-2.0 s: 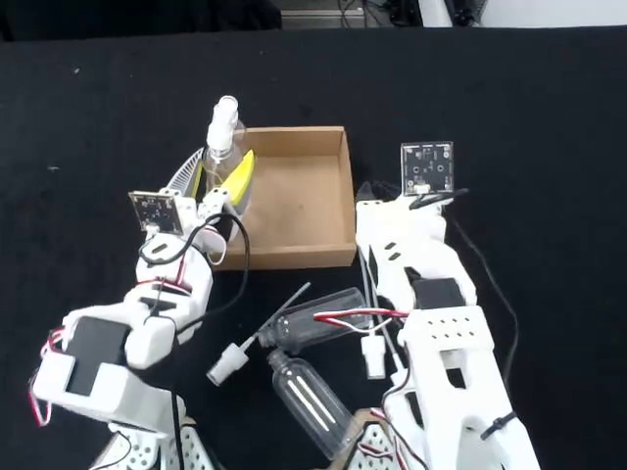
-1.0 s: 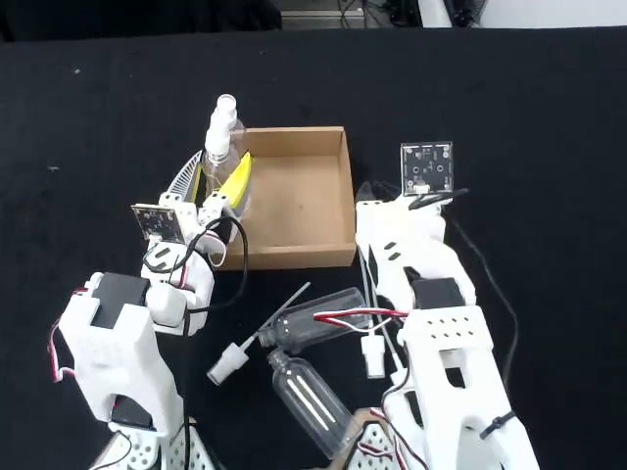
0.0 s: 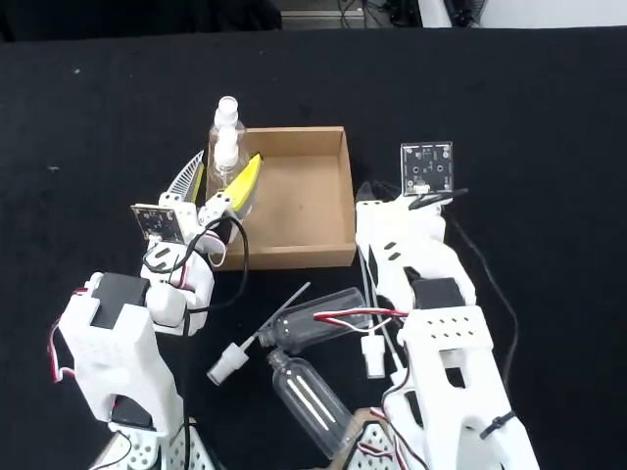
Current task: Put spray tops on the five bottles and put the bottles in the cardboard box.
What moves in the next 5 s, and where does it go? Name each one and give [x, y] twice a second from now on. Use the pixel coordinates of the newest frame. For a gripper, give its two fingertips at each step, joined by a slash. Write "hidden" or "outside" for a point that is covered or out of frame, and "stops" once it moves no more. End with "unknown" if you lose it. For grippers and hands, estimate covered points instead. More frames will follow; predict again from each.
left gripper: [204, 150]/[261, 154] [203, 150]/[260, 153] [201, 146]/[259, 148] [200, 144]/[258, 146] [198, 150]/[257, 152] [197, 163]/[255, 165] [193, 182]/[253, 186] [190, 198]/[251, 205] [192, 200]/[252, 206] [193, 202]/[247, 205] [195, 197]/[222, 199]

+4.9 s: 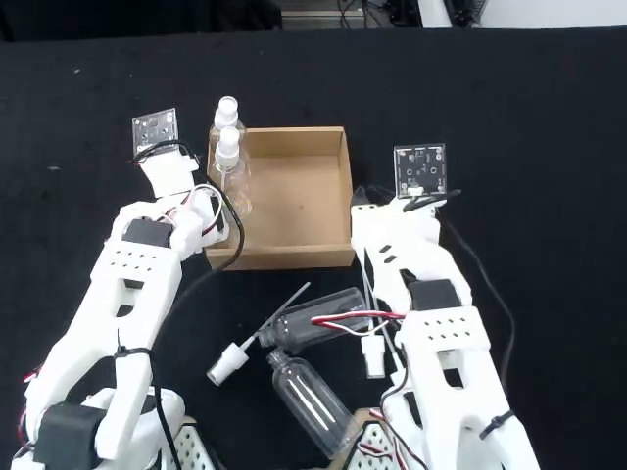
left gripper: [194, 198]/[221, 199] [199, 196]/[226, 198] [205, 199]/[232, 203] [212, 202]/[237, 205] [215, 201]/[241, 203] [214, 199]/[239, 202] [212, 196]/[236, 199] [210, 194]/[235, 197] [205, 193]/[232, 196] [183, 211]/[212, 213] [141, 255]/[171, 254]

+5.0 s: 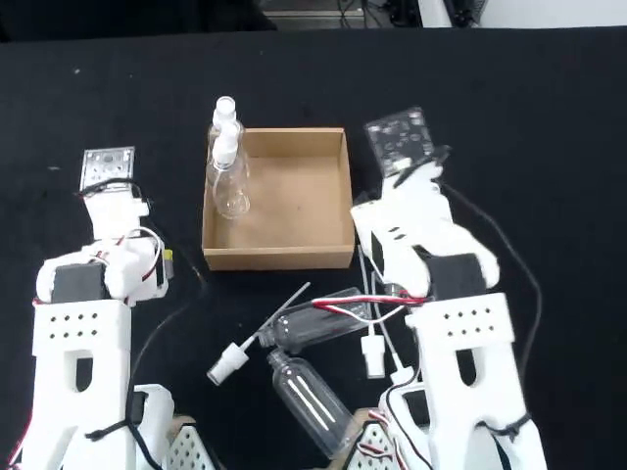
clear uncapped bottle: [312, 404] [312, 404] [312, 404] [312, 404] [312, 404] [312, 404] [310, 404] [303, 401] [284, 385] [228, 330] [171, 312]
left gripper: [141, 255]/[171, 254] [87, 257]/[116, 248] [24, 271]/[45, 256] [0, 271]/[12, 256] [0, 271]/[12, 256] [0, 279]/[7, 262] [0, 290]/[0, 273] stops
right gripper: [363, 195]/[379, 191] [313, 253]/[338, 225] [286, 358]/[313, 322] [287, 389]/[314, 349] [285, 394]/[314, 356] [284, 404]/[315, 366] [286, 412]/[315, 377] [284, 410]/[311, 379] [267, 396]/[290, 363] [206, 340]/[231, 307] [141, 315]/[174, 287]

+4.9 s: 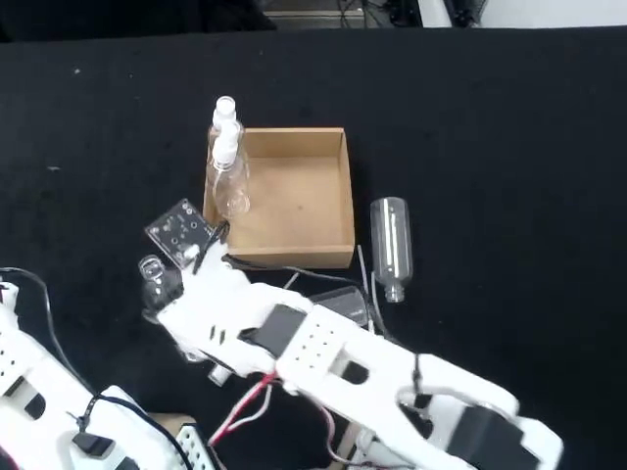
clear uncapped bottle: [174, 311] [156, 313] [136, 319] [130, 314] [128, 312] [128, 313] [128, 313] [122, 313] [72, 322] [16, 339] [26, 347]
left gripper: [0, 291]/[0, 273] [0, 291]/[0, 273] [0, 291]/[0, 273] [2, 282]/[14, 265] [26, 272]/[68, 252] [65, 284]/[123, 259] [80, 297]/[140, 275] [90, 305]/[146, 287] [55, 318]/[89, 303] [0, 347]/[19, 327] [0, 359]/[31, 342]
right gripper: [145, 314]/[177, 286] [125, 317]/[160, 293] [115, 335]/[159, 286] [141, 324]/[199, 256] [199, 312]/[244, 251] [219, 317]/[266, 255] [219, 318]/[266, 256] [217, 324]/[263, 262] [216, 334]/[257, 271] stops

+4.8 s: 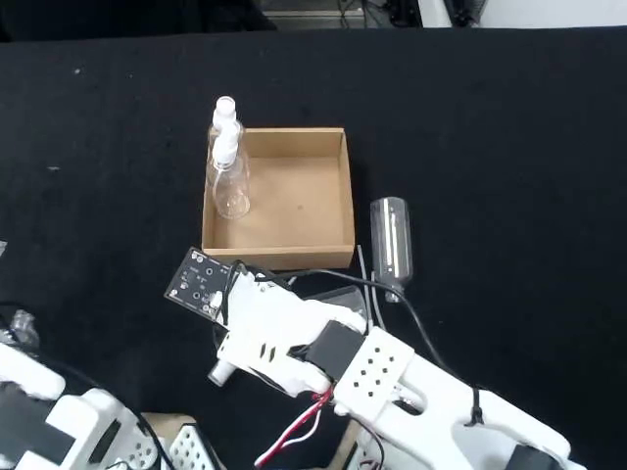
clear uncapped bottle: [26, 347] [25, 349] [23, 351] [22, 353] [25, 354] [26, 354] [26, 353] [27, 354] [25, 360] [15, 372] hidden
left gripper: [0, 356]/[29, 341] [1, 362]/[34, 344] [2, 368]/[38, 347] [3, 374]/[41, 350] [5, 377]/[43, 354] [7, 378]/[44, 356] [7, 376]/[44, 353] [6, 377]/[45, 355] [4, 384]/[40, 363] [0, 395]/[25, 375] outside
right gripper: [216, 334]/[257, 271] [216, 334]/[257, 271] [216, 334]/[257, 271] [216, 334]/[257, 271] [216, 334]/[257, 271] [216, 334]/[257, 271] [216, 334]/[257, 271] [216, 334]/[256, 271] [218, 346]/[251, 284] [228, 389]/[232, 330] [232, 380]/[230, 338]

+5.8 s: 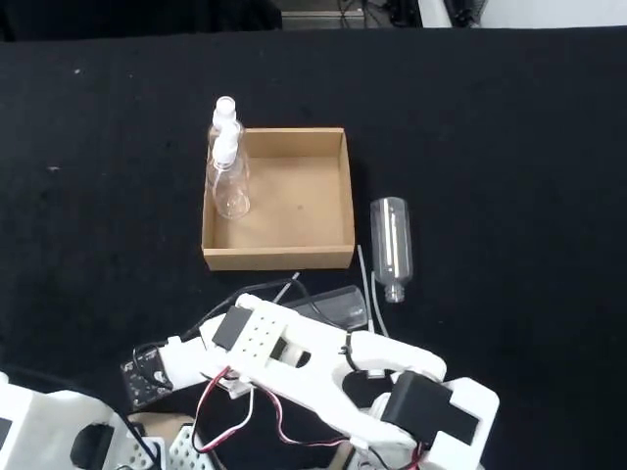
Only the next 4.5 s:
clear uncapped bottle: hidden hidden [5, 368] [27, 324] [78, 273] [139, 238] [193, 219] [219, 218] stops
white spray top with tube: [247, 338] [250, 318] [237, 267] [259, 181] [288, 129] [300, 105] [306, 86] [299, 74] [275, 71] [238, 78]
left gripper: outside outside [0, 381]/[18, 362] [11, 318]/[47, 301] [55, 255]/[105, 244] [117, 220]/[170, 219] [171, 195]/[227, 202] [198, 185]/[255, 197] [197, 179]/[256, 192] [197, 179]/[256, 192]
right gripper: [238, 366]/[227, 350] [234, 341]/[225, 323] [210, 278]/[219, 254] [225, 181]/[258, 154] [256, 122]/[301, 102] [276, 91]/[324, 80] [285, 68]/[337, 65] [277, 59]/[330, 56] [253, 57]/[304, 52] [217, 64]/[259, 56]

